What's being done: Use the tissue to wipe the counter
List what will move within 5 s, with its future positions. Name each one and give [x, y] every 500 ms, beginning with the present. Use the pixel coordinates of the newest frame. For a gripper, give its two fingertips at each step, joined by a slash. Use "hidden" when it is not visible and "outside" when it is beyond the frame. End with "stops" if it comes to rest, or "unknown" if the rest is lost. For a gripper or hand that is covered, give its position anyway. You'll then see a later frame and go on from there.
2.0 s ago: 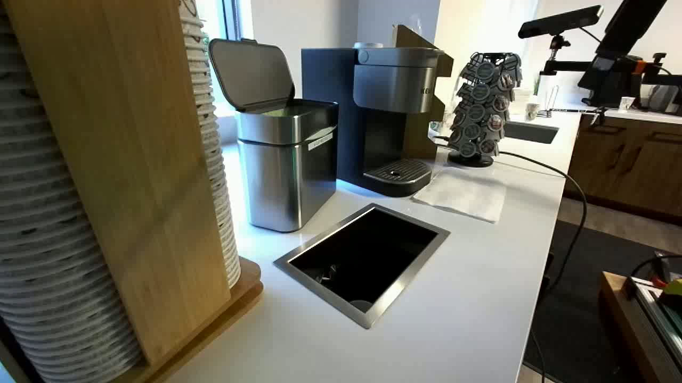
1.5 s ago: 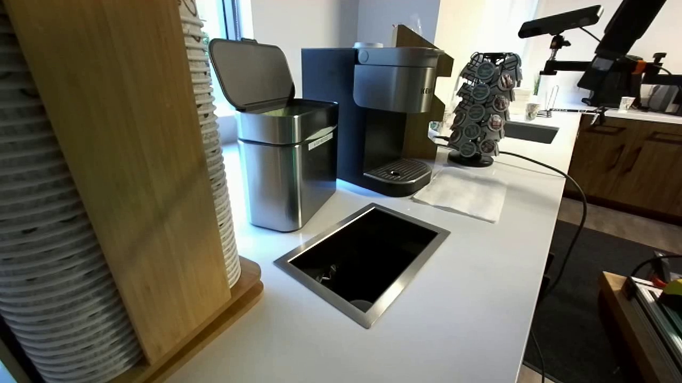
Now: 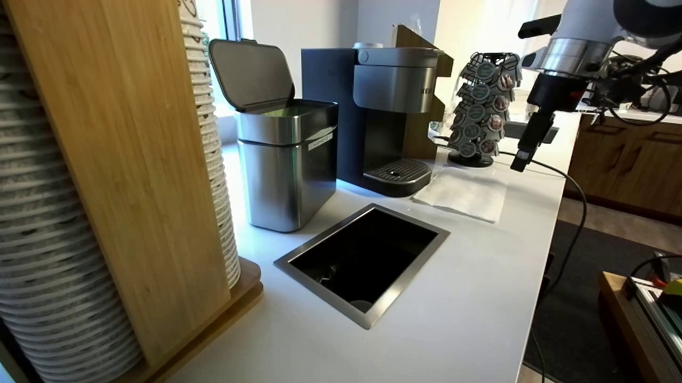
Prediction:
white paper tissue: [464, 195] [464, 195] [464, 195] [464, 195] [463, 195] [464, 196] [474, 198] [487, 190] [500, 183] [498, 182] [491, 183]
gripper: [522, 163]/[516, 171] [522, 163]/[512, 171] [500, 165]/[483, 170] [487, 181]/[468, 186] [484, 193]/[463, 197] [476, 198]/[465, 200] [478, 210]/[476, 211] [489, 205]/[489, 205] [502, 187]/[502, 187] [510, 178]/[510, 178] [492, 185]/[492, 185]

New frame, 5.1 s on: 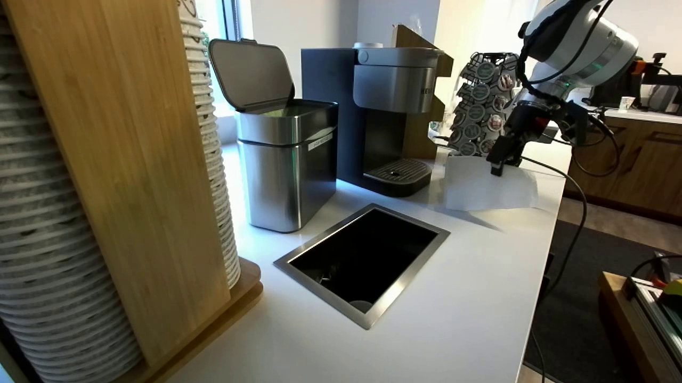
white paper tissue: [489, 183] [507, 175] [527, 170] [520, 184] [508, 197] [493, 196] [483, 195] [475, 197] [468, 204] [476, 194] [477, 190]
gripper: [492, 186]/[492, 186] [506, 176]/[506, 176] [536, 166]/[536, 166] [526, 181]/[526, 181] [512, 199]/[512, 199] [496, 203]/[496, 203] [492, 201]/[492, 201] [484, 205]/[484, 205] [470, 212]/[470, 212] [480, 202]/[480, 202] [487, 196]/[487, 196]

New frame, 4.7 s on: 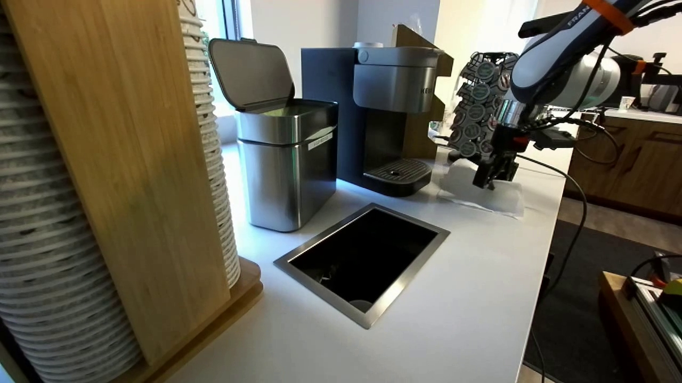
white paper tissue: [481, 190] [474, 190] [454, 193] [439, 196] [449, 196] [462, 188] [447, 184] [432, 188] [447, 194] [477, 190] [480, 180]
gripper: [486, 198]/[486, 198] [478, 197]/[478, 197] [446, 199]/[446, 199] [432, 210]/[432, 210] [458, 224]/[458, 224] [470, 213]/[470, 213] [440, 210]/[440, 210] [421, 220]/[421, 220] [452, 223]/[452, 223] [486, 210]/[486, 210] [482, 195]/[482, 195]

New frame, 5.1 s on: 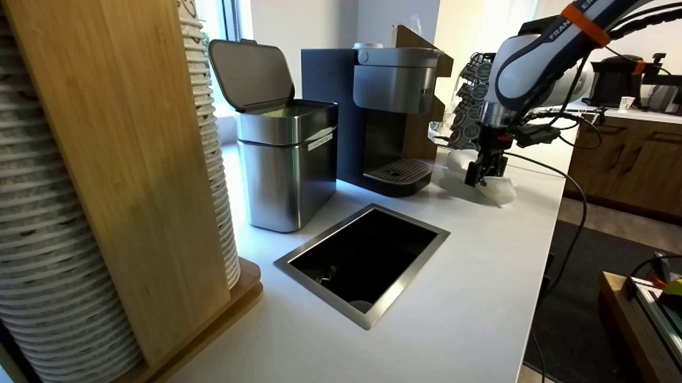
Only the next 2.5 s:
white paper tissue: [480, 179] [473, 182] [467, 185] [468, 190] [478, 198] [481, 201]
gripper: [481, 193]/[481, 193] [470, 201]/[470, 201] [468, 197]/[468, 197] [476, 185]/[472, 189] [487, 166]/[476, 175] [495, 156]/[484, 164]

